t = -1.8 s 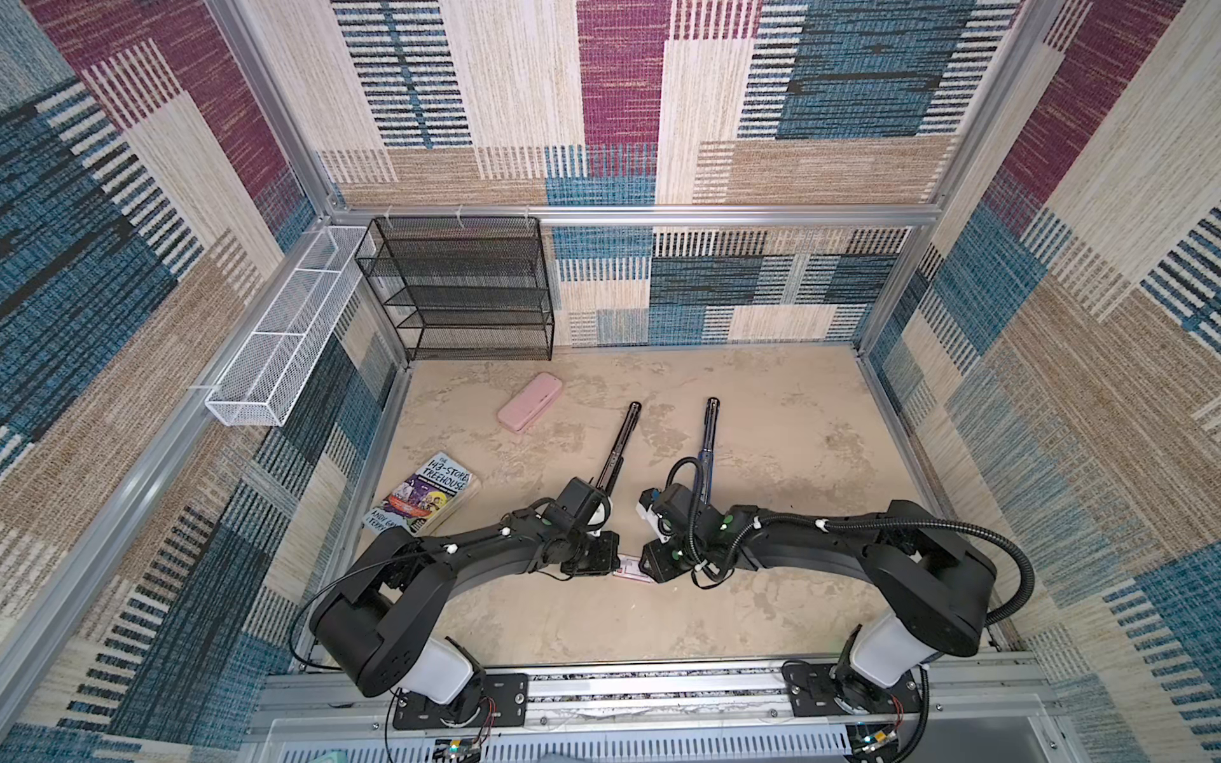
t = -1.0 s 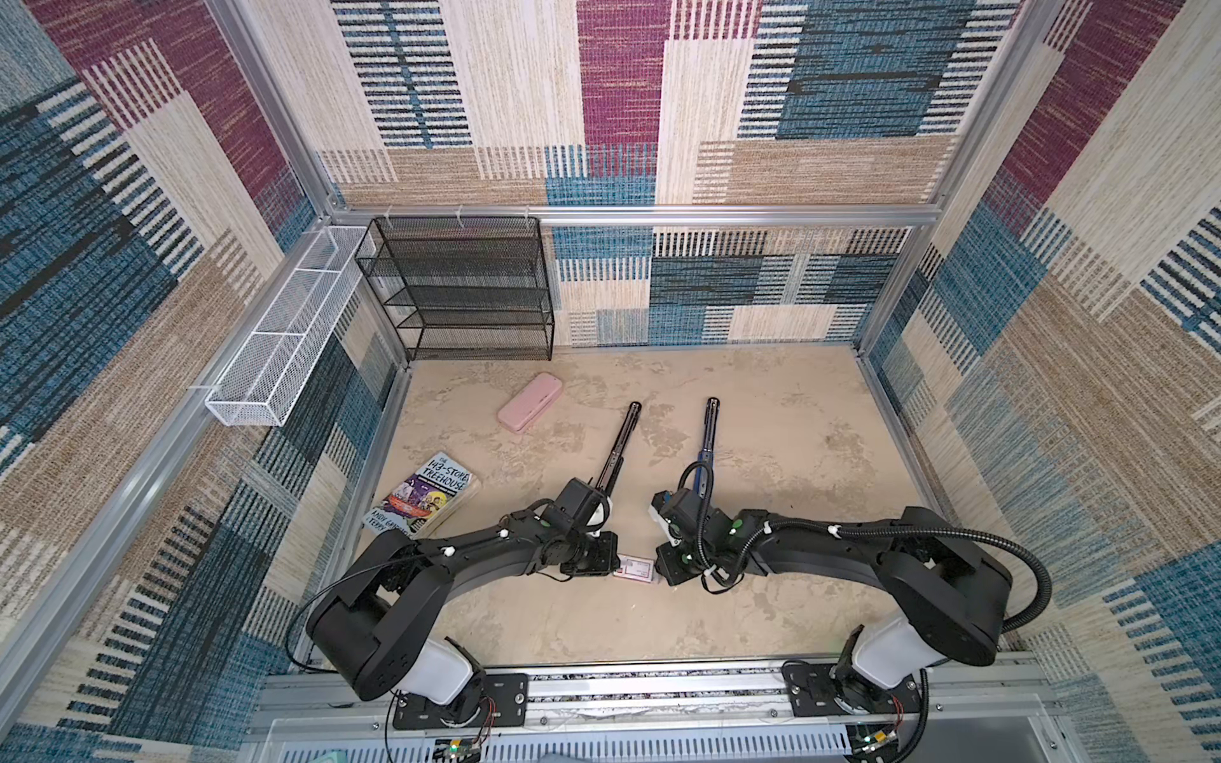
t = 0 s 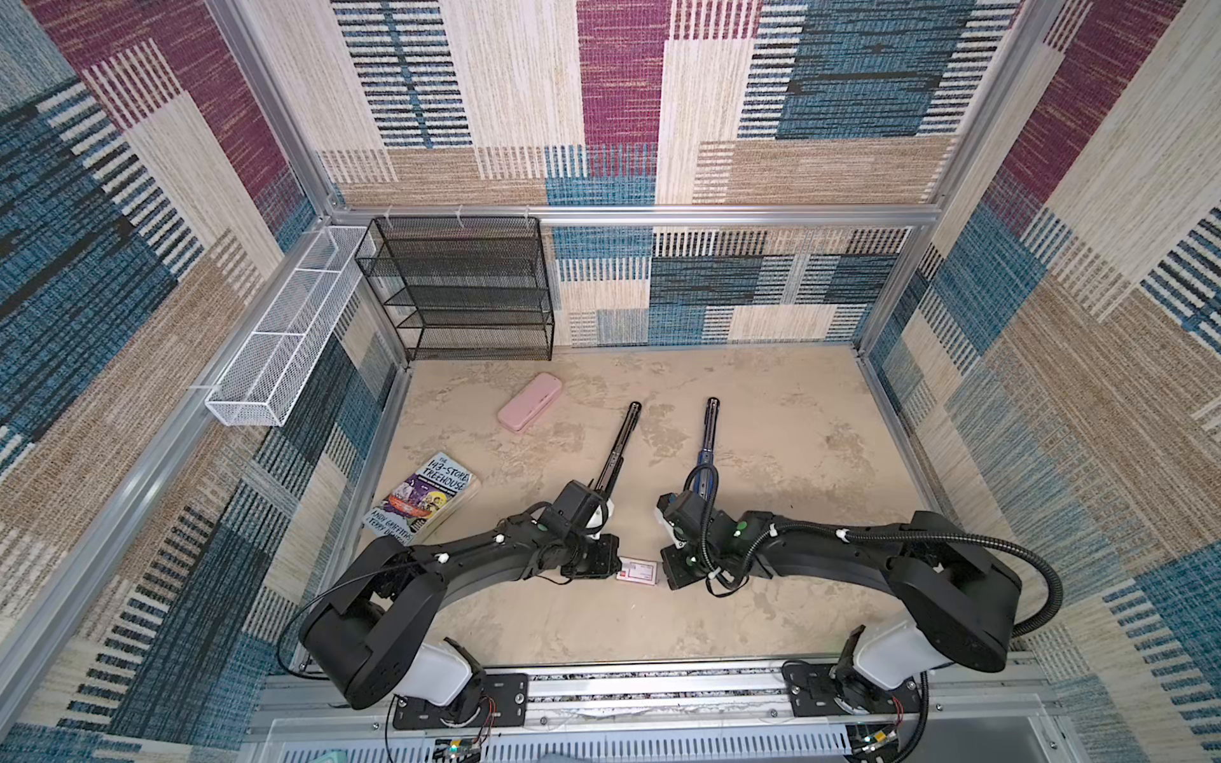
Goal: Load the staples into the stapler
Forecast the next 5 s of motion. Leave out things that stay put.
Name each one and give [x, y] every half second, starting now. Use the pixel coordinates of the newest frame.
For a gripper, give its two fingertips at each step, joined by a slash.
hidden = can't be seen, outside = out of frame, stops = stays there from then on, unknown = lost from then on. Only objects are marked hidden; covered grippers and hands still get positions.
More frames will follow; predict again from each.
robot's left gripper: [618, 567]/[619, 566] [617, 566]/[623, 566] [629, 568]/[630, 568] [632, 565]/[633, 565] [631, 567]/[632, 567] [634, 556]/[645, 556] stops
robot's right gripper: [666, 570]/[667, 570] [672, 567]/[672, 567] [670, 566]/[671, 566] [680, 562]/[681, 562] [689, 560]/[690, 560] [684, 560]/[684, 560] [682, 560]/[683, 560] [686, 560]/[686, 560] stops

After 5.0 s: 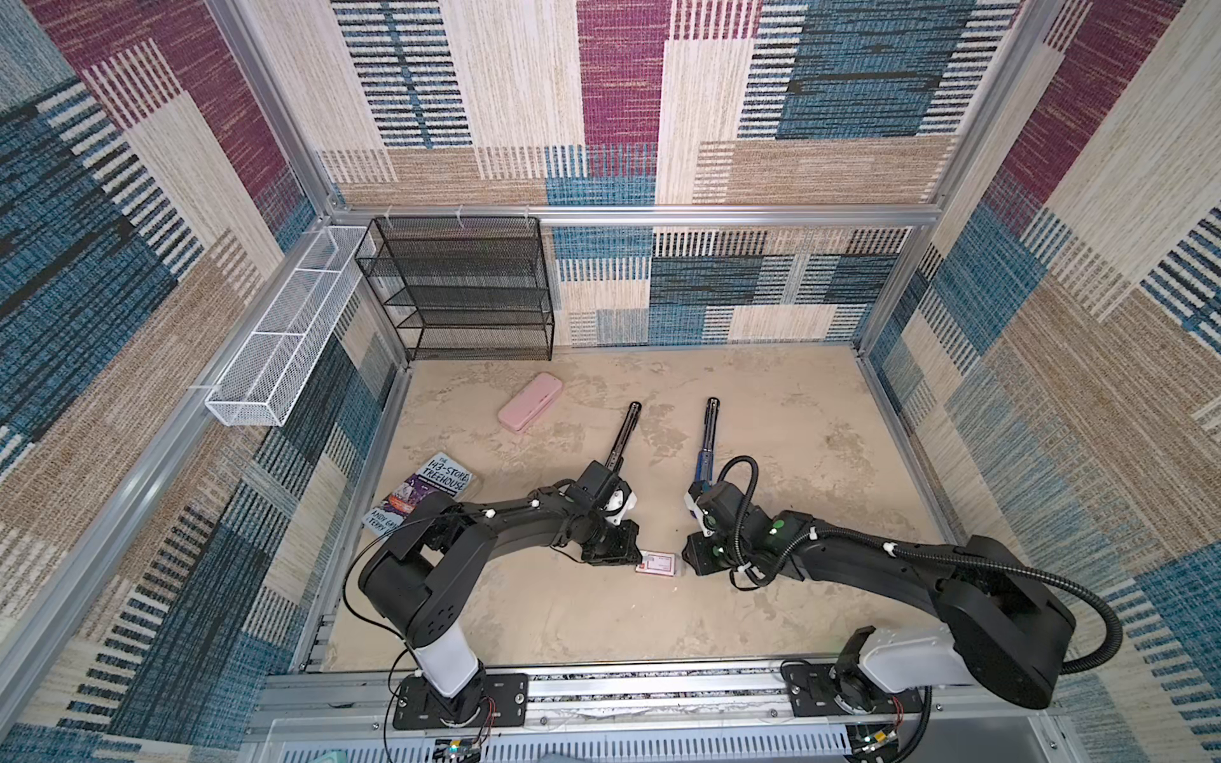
robot's left gripper: [640, 561]/[640, 561] [639, 563]/[641, 563] [640, 564]/[648, 563] [641, 566]/[647, 565] [643, 565]/[644, 565] [642, 564]/[643, 564] [642, 564]/[642, 564] [631, 561]/[643, 560] [627, 530]/[648, 540] [640, 524]/[655, 549] [646, 541]/[658, 576]
robot's right gripper: [683, 557]/[693, 555] [670, 565]/[681, 562] [667, 568]/[675, 566] [666, 571]/[670, 570] [672, 561]/[676, 561] [682, 566]/[688, 565] [682, 568]/[685, 567] [686, 568]/[687, 568] [685, 554]/[686, 554] stops

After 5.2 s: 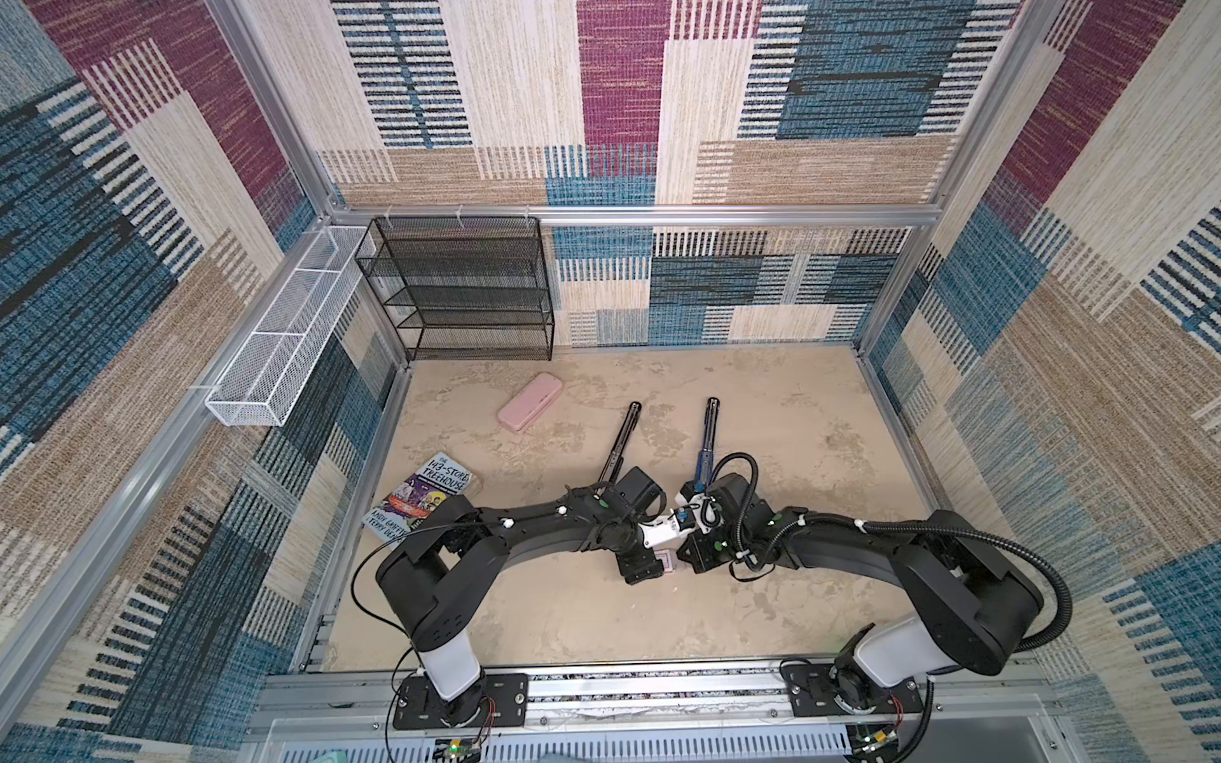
pink and white staple box sleeve: [656, 561] [660, 561] [663, 565] [666, 568] [666, 568] [672, 567] [678, 567] stops
robot's left gripper: [649, 540]/[659, 576] [654, 545]/[663, 579] [654, 548]/[664, 582] [660, 560]/[667, 594] stops
robot's right gripper: [679, 555]/[679, 555] [682, 560]/[683, 560] [685, 560]/[692, 558] [687, 560]/[696, 559] [690, 564]/[692, 564] [697, 558]/[697, 558] [706, 558]/[707, 558] [700, 560]/[706, 560] [715, 556]/[715, 556] [729, 547]/[729, 547] [737, 544]/[738, 544]

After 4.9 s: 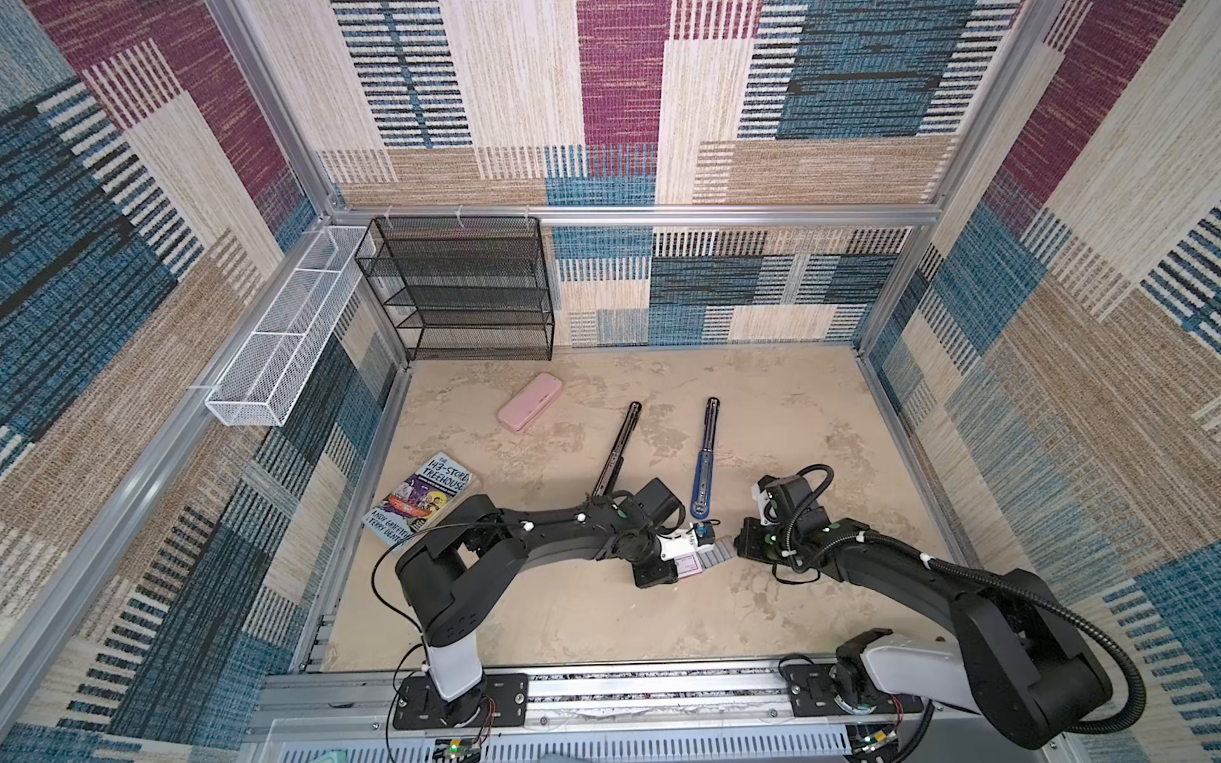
pink and white staple box sleeve: [683, 567] [680, 562] [668, 561] [631, 576] [603, 582] [603, 582] [603, 582] [607, 576] [616, 551] [605, 551] [601, 551]
inner tray of staples: [715, 555] [717, 550] [707, 552] [670, 561] [641, 565] [641, 565] [642, 564] [644, 566] [641, 578] stops
small silver staple strip: [725, 551] [727, 548] [716, 551] [679, 559] [651, 563] [651, 563] hidden [652, 564] [645, 586] hidden hidden
robot's left gripper: [667, 561]/[672, 583] [662, 556]/[669, 584] [638, 545]/[650, 575] [609, 509]/[631, 525] [592, 507]/[615, 514] [632, 540]/[647, 543] [642, 592]/[661, 596] [619, 592]/[639, 599] [622, 562]/[640, 568] [637, 581]/[650, 588] [637, 585]/[649, 592]
robot's right gripper: [737, 543]/[737, 543] [738, 545]/[739, 545] [729, 547]/[729, 547] [691, 556]/[691, 556] [658, 556]/[664, 556] [685, 542]/[695, 542] [693, 546]/[703, 546] [699, 538]/[709, 539] [702, 537]/[713, 538] stops

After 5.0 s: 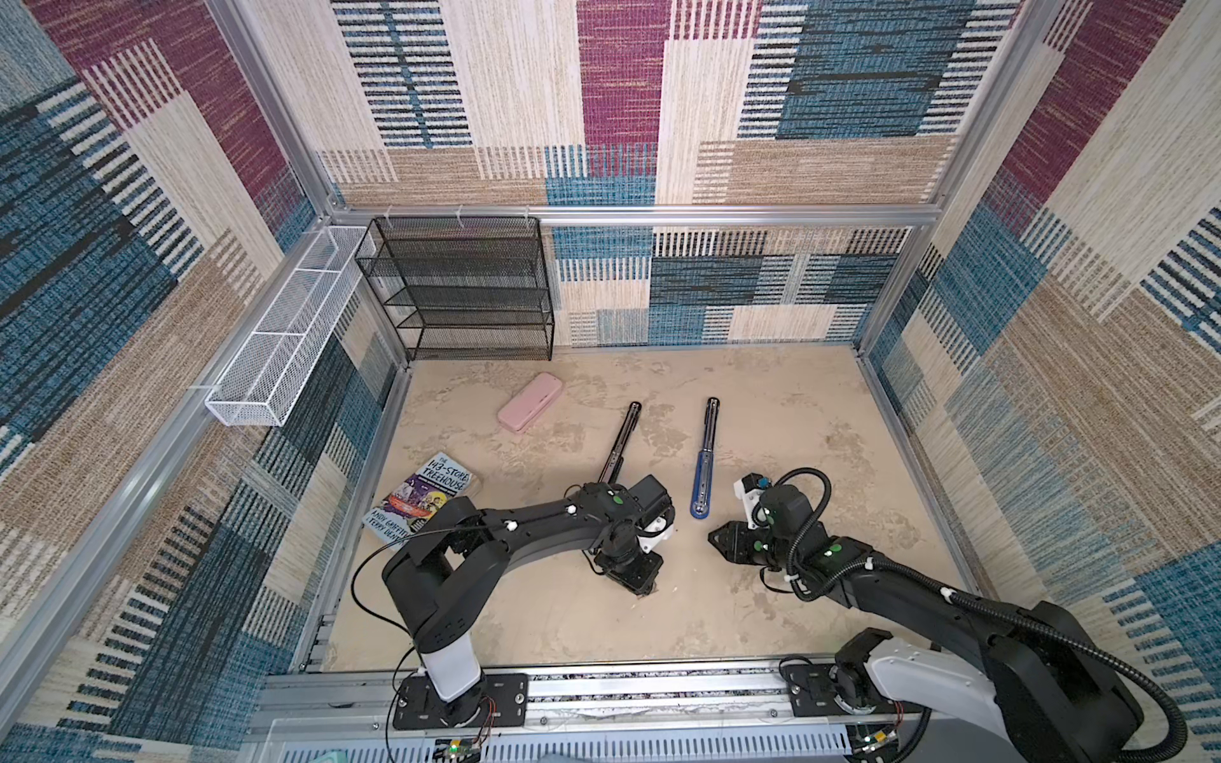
robot's left gripper: [637, 585]/[649, 592] [636, 584]/[645, 591] [636, 579]/[646, 586] [640, 588]/[641, 588] [646, 570]/[647, 571] [669, 484]/[669, 484] [696, 466]/[696, 466] [720, 476]/[721, 476] stops
robot's right gripper: [709, 538]/[719, 539] [710, 538]/[719, 540] [711, 542]/[720, 543] [711, 542]/[721, 543] [710, 528]/[719, 529] [723, 450]/[733, 452] [726, 450]/[724, 446] [726, 458]/[721, 451] stops

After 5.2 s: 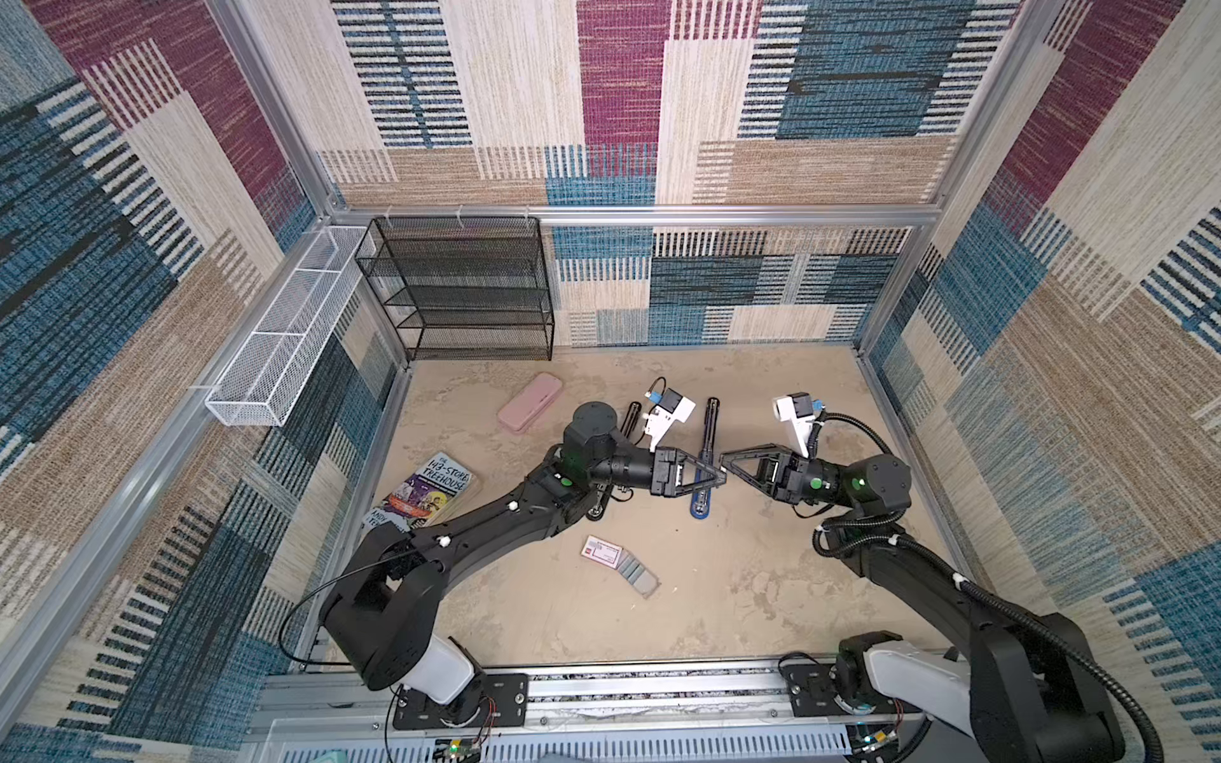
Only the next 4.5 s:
small silver staple strip: [723, 469] [723, 469] [729, 467] [730, 466] [734, 444] hidden hidden hidden hidden hidden
robot's left gripper: [721, 476]/[724, 477] [689, 473]/[694, 473] [672, 496]/[685, 496] [685, 506]/[698, 508] [671, 512]/[684, 514] [633, 515]/[646, 516] stops
robot's right gripper: [723, 460]/[721, 458] [724, 455]/[723, 453] [730, 455]/[729, 453] [730, 455]/[730, 455] [731, 436]/[733, 436] [725, 421]/[731, 423] [713, 439]/[718, 440] [711, 440]/[717, 441] stops

